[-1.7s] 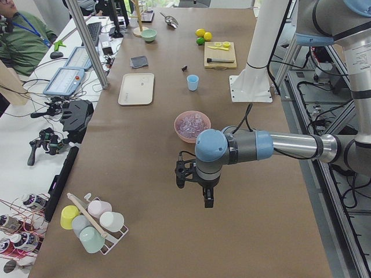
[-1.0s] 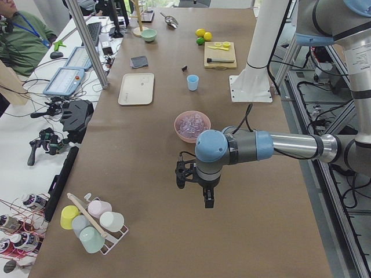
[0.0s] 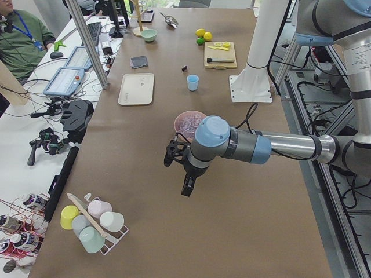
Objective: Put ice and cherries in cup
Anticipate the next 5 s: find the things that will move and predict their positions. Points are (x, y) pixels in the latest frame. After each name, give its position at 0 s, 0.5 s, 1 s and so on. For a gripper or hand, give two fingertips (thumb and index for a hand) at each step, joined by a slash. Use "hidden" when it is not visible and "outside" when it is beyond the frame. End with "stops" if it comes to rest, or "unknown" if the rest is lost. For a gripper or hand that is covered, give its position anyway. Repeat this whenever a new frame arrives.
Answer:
human hand on the right: (47, 47)/(48, 51) (43, 52)/(44, 56) (39, 56)/(40, 61) (36, 56)/(38, 61) (35, 55)/(37, 60) (34, 54)/(36, 59) (34, 54)/(36, 59) (34, 54)/(36, 59) (34, 54)/(36, 59) (35, 53)/(38, 59) (41, 51)/(42, 56)
robot's left gripper: (184, 192)/(190, 171) (173, 182)/(183, 162) (168, 163)/(177, 145) (174, 141)/(182, 123) (176, 126)/(181, 111) (180, 118)/(184, 105) (183, 126)/(187, 114) (185, 130)/(189, 119) (187, 132)/(191, 121) stops

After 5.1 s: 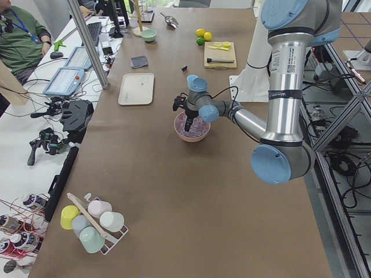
clear ice cube: (187, 129) (186, 128) (186, 128) (186, 128) (186, 127) (185, 121) (183, 111) (181, 94) (182, 78) (186, 73) (190, 69)
robot's left gripper: (187, 131)/(190, 122) (187, 130)/(190, 123) (187, 131)/(190, 124) (187, 130)/(190, 124) (187, 130)/(190, 124) (187, 126)/(190, 120) (185, 113)/(188, 107) (182, 96)/(184, 90) (184, 81)/(185, 74) (189, 73)/(189, 67) (190, 74)/(191, 67)

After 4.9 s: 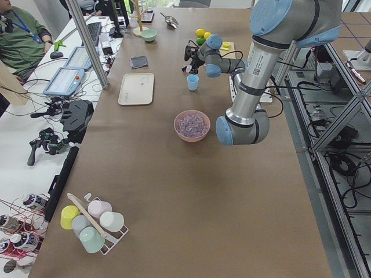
robot's left gripper: (190, 73)/(191, 67) (192, 74)/(192, 68) (194, 75)/(195, 69) (195, 76)/(196, 67) (193, 77)/(195, 66) (191, 85)/(196, 75) (189, 99)/(194, 89) (193, 120)/(199, 109) (194, 128)/(199, 120) (196, 125)/(200, 117) (198, 125)/(202, 117)

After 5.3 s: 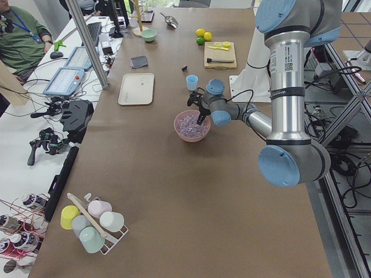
clear ice cube: (198, 123) (198, 122) (198, 120) (195, 106) (193, 93) (191, 81) (190, 75) hidden hidden hidden hidden
human hand on the left: (23, 80)/(23, 83) (23, 80)/(23, 83) (24, 79)/(24, 83) (39, 66)/(42, 69) (55, 53)/(59, 55) (61, 52)/(67, 54) (65, 51)/(72, 51) (69, 46)/(76, 46) (69, 42)/(76, 42) (70, 39)/(77, 40) (62, 57)/(67, 60)
robot's left gripper: (199, 124)/(202, 117) (199, 124)/(202, 118) (199, 123)/(201, 119) (198, 115)/(200, 111) (194, 93)/(195, 89) (190, 79)/(191, 74) (189, 74)/(190, 70) (189, 77)/(190, 68) (188, 80)/(191, 68) (185, 85)/(190, 75) (172, 106)/(180, 95)
robot's right gripper: (187, 2)/outside (187, 2)/outside (187, 2)/outside (187, 2)/outside (187, 2)/outside (188, 2)/outside (188, 3)/outside (188, 3)/outside (188, 3)/(188, 0) (186, 4)/(186, 1) (182, 8)/(183, 5)

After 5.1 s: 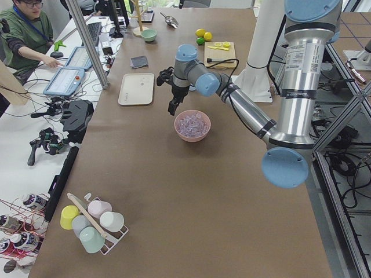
human hand on the left: (59, 63)/(64, 65) (59, 62)/(63, 64) (59, 62)/(63, 63) (59, 62)/(64, 63) (60, 63)/(64, 64) (60, 62)/(65, 63) (60, 62)/(65, 63) (60, 62)/(65, 63) (60, 63)/(64, 64) (54, 46)/(58, 48) (47, 31)/(50, 33)
robot's left gripper: (172, 114)/(180, 103) (175, 153)/(182, 137) (176, 181)/(182, 163) (187, 199)/(189, 179) (195, 207)/(195, 186) (194, 206)/(194, 184) stops
robot's right gripper: (181, 10)/(182, 7) (175, 21)/(177, 17) (179, 39)/(181, 33) (183, 53)/(186, 47) (181, 63)/(184, 56) (179, 68)/(181, 63) (179, 68)/(182, 64) (180, 68)/(182, 65) (180, 70)/(182, 67) stops

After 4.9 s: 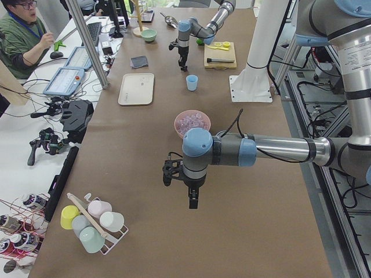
human hand on the left: (50, 34)/(53, 36) (40, 25)/(43, 25) (29, 15)/(33, 13) (27, 13)/(31, 11) (27, 13)/(31, 11) (27, 13)/(31, 12) (34, 14)/(39, 13) (43, 21)/(48, 22) (51, 33)/(57, 35) (58, 43)/(64, 46) (58, 42)/(64, 45)
robot's left gripper: (192, 206)/(193, 184) (193, 206)/(193, 185) (193, 206)/(193, 185) (193, 208)/(194, 186) (194, 208)/(194, 187) (193, 208)/(193, 186) (193, 208)/(193, 186) (195, 209)/(195, 188) (198, 212)/(197, 191) (202, 214)/(201, 193) (206, 216)/(204, 195)
robot's right gripper: (182, 71)/(184, 68) (183, 70)/(183, 70) (183, 68)/(183, 68) (184, 64)/(184, 64) (187, 70)/(188, 70) (188, 75)/(188, 74) (187, 76)/(191, 72) (183, 62)/(188, 56) (172, 30)/(174, 23) (177, 4)/outside outside

